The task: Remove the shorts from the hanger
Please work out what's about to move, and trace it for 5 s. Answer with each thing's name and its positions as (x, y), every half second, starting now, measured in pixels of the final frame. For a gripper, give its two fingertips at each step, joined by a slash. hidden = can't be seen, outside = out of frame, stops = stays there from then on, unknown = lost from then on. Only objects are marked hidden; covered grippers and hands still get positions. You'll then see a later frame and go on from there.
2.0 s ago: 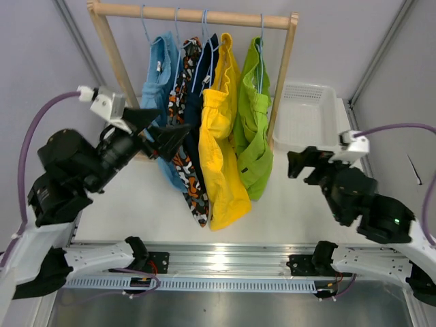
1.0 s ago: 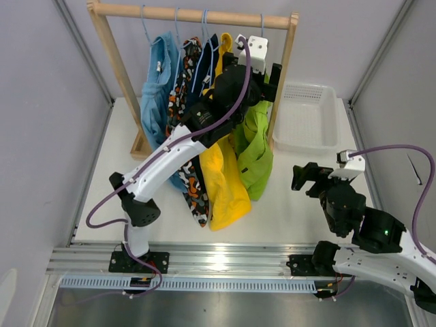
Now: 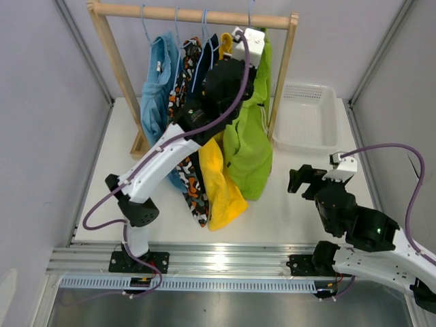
lime green shorts: (250, 123) (225, 151) (200, 180) (197, 191) (198, 192) (235, 181) (229, 207) (309, 107) (305, 93) (303, 104) (303, 106)
yellow shorts: (221, 140) (217, 135) (212, 133) (216, 131) (217, 131) (218, 131) (219, 131) (223, 136) stops
navy shorts: (200, 116) (196, 115) (189, 111) (192, 113) (193, 113) (194, 113) (196, 114) stops
light blue wire hanger: (251, 65) (224, 105) (200, 142) (189, 152) (188, 154) (192, 124) (188, 87) (210, 143) (215, 148) (243, 106) (240, 79)
robot's left gripper: (244, 63)/(244, 63) (209, 99)/(209, 99) (181, 152)/(181, 152) (168, 167)/(168, 167) (167, 175)/(167, 175) (174, 176)/(174, 176) (190, 118)/(190, 118) (211, 169)/(211, 169) (214, 171)/(214, 171) (246, 127)/(246, 127) (245, 86)/(245, 86)
robot's right gripper: (292, 170)/(319, 173) (281, 166)/(309, 167) (266, 148)/(295, 141) (256, 141)/(284, 132) (265, 129)/(265, 129) (310, 105)/(310, 105) (262, 153)/(262, 153) (339, 12)/(339, 12) (328, 10)/(328, 10) (312, 109)/(332, 117) (320, 133)/(341, 141)

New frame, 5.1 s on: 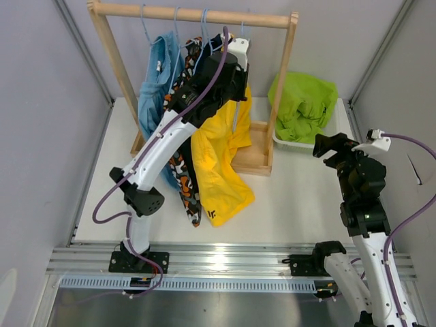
yellow shorts: (221, 138) (221, 138) (221, 138) (220, 137) (220, 136) (220, 136) (220, 136) (220, 136) (220, 136) (218, 129) (206, 137)
light blue wire hanger: (239, 76) (253, 60) (249, 64) (250, 73) (241, 72) (244, 75) (253, 75) (246, 75) (242, 71) (242, 72) (245, 74)
light blue wire hanger: (214, 76) (214, 76) (214, 76) (214, 76) (214, 76) (214, 76) (214, 76) (214, 76) (216, 74) (212, 63) (196, 78)
robot's left gripper: (245, 85)/(245, 85) (257, 70)/(257, 70) (258, 69)/(260, 69) (227, 91)/(256, 100) (191, 72)/(216, 77) (211, 74)/(229, 78) (204, 71)/(223, 74) (208, 78)/(227, 81) (213, 75)/(214, 75) (210, 65)/(210, 65) (185, 93)/(185, 93)
robot's right gripper: (319, 134)/(339, 142) (311, 142)/(330, 148) (308, 145)/(327, 151) (302, 148)/(322, 154) (294, 152)/(313, 157) (298, 154)/(318, 159) (296, 156)/(316, 161) (296, 156)/(316, 161) (295, 158)/(315, 163) (294, 157)/(313, 162) (291, 156)/(313, 161)

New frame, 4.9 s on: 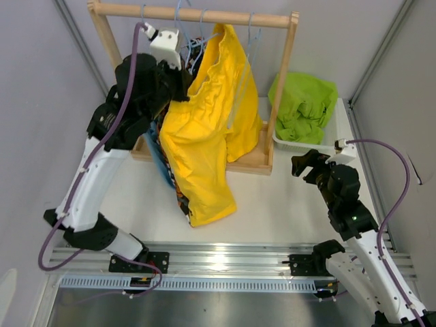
yellow shorts: (210, 125) (192, 175) (181, 194) (179, 201) (182, 197) (211, 193) (213, 208) (289, 129) (316, 85) (312, 94) (311, 104)
navy shorts: (191, 114) (202, 103) (203, 112) stops
light blue wire hanger: (244, 74) (248, 75) (253, 74) (249, 75) (247, 75) (247, 74) (242, 72) (241, 69) (242, 68) (232, 75) (236, 76)
light blue wire hanger: (196, 64) (194, 125) (181, 153) (185, 166) (189, 165) (186, 144) (201, 122) (186, 143) (185, 155) (193, 141) (185, 154)
robot's left gripper: (190, 76)/(190, 76) (180, 146)/(180, 146) (165, 169)/(165, 169) (166, 184)/(166, 184) (169, 186)/(169, 186) (173, 181)/(173, 181) (192, 142)/(192, 142) (185, 175)/(185, 175) (183, 177)/(183, 177) (190, 158)/(190, 158) (183, 169)/(183, 169)
robot's right gripper: (293, 157)/(314, 162) (272, 154)/(290, 147) (244, 161)/(262, 148) (250, 150)/(272, 139) (258, 137)/(258, 137) (299, 128)/(299, 128) (238, 179)/(238, 179) (336, 43)/(336, 43) outside (306, 96)/(326, 105) (330, 115)/(354, 126)

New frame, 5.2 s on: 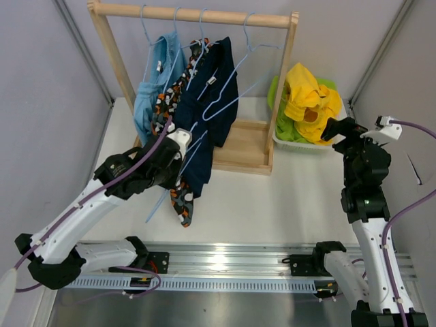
navy shorts: (204, 114) (208, 112) (217, 104) (219, 104) (208, 113) stops
light blue wire hanger: (243, 74) (232, 70) (250, 75) (252, 74) (252, 74) (251, 75) (256, 75) (251, 75) (249, 75) (254, 74) (256, 74)
light blue wire hanger: (178, 167) (189, 123) (212, 89) (215, 104) (208, 117) (204, 82) (227, 66) (236, 72) stops
light blue wire hanger: (201, 72) (204, 70) (208, 65) (210, 67) (204, 71) stops
robot's left gripper: (177, 178)/(177, 178) (187, 137)/(187, 137) (213, 92)/(213, 92) (230, 110)/(230, 110) (218, 127)/(218, 127) (211, 85)/(211, 85) (233, 64)/(233, 64) (229, 83)/(237, 83) (193, 76)/(211, 79) (201, 82)/(217, 84) (199, 79)/(215, 81)
robot's right gripper: (331, 119)/(355, 130) (326, 126)/(350, 137) (325, 132)/(348, 143) (323, 134)/(346, 145) (323, 135)/(347, 145) (323, 136)/(347, 146) stops

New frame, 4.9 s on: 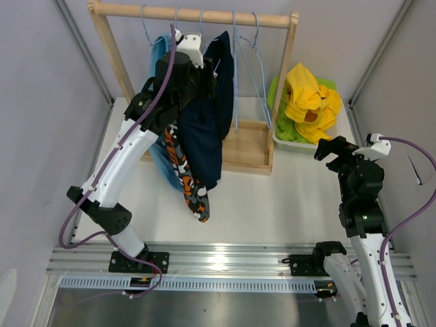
navy shorts: (206, 113) (208, 114) (210, 112) (203, 112) (184, 149) (178, 179) (184, 203) (187, 207) (196, 203) (217, 193) (231, 189)
light blue wire hanger: (256, 74) (251, 75) (248, 75) (251, 75) (246, 74) (247, 73) (251, 72) (253, 73) stops
light blue wire hanger: (204, 71) (204, 72) (206, 72) (198, 67) (177, 110) (172, 145) (178, 171) (175, 181) (179, 180) (181, 166) (168, 140)
robot's left gripper: (199, 80)/(215, 81) (187, 71)/(206, 73) (203, 73)/(211, 74) (200, 72)/(200, 72) (166, 103)/(166, 103) (172, 172)/(172, 172) (173, 194)/(173, 194) (168, 208)/(168, 208) (171, 210)/(171, 210) (173, 206)/(173, 206) (173, 203)/(173, 203)
robot's right gripper: (322, 139)/(346, 149) (321, 140)/(344, 150) (320, 140)/(344, 150) (320, 140)/(343, 150) (307, 138)/(330, 143) (254, 161)/(269, 146) (238, 168)/(255, 151) (245, 161)/(254, 152) (263, 144)/(263, 144) (288, 131)/(288, 131) (300, 117)/(300, 117)

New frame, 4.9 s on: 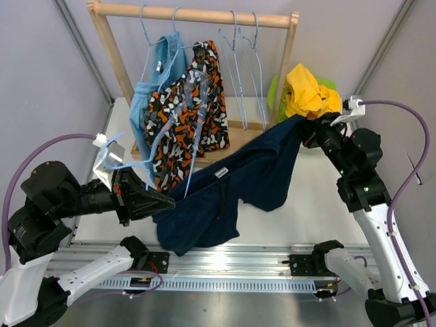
yellow shorts: (312, 104) (312, 104) (312, 104) (312, 104) (311, 106) (310, 112) (312, 115) stops
navy shorts: (230, 188) (237, 199) (285, 160) (315, 100) (309, 112) (304, 134) (304, 140) stops
light blue wire hanger: (255, 74) (252, 75) (250, 75) (251, 75) (248, 75) (253, 75) (249, 75) (249, 73) (258, 66) (260, 64) (248, 71)
light blue wire hanger: (234, 74) (232, 74) (232, 74) (230, 74) (231, 74) (230, 74) (226, 73) (228, 72) (235, 61) (236, 59) (225, 67)
light blue wire hanger: (168, 141) (162, 135) (160, 140) (162, 152) (176, 156) (199, 139) (205, 104) (213, 76) (220, 62) (222, 60) (214, 76)
robot's left gripper: (174, 204)/(174, 204) (172, 191)/(172, 191) (178, 176)/(178, 176) (175, 185)/(175, 185) (185, 188)/(185, 188) (205, 171)/(205, 171) (220, 125)/(220, 125) (226, 93)/(226, 93) (232, 66)/(232, 66) (237, 70)/(237, 70) (226, 85)/(226, 85)
robot's right gripper: (299, 118)/(299, 118) (287, 137)/(287, 137) (310, 111)/(310, 111) (343, 17)/(343, 17) (335, 32)/(335, 32) (308, 109)/(308, 109) (301, 118)/(319, 129) (299, 135)/(318, 143) (297, 139)/(316, 146) (293, 142)/(311, 148) (294, 143)/(313, 149)

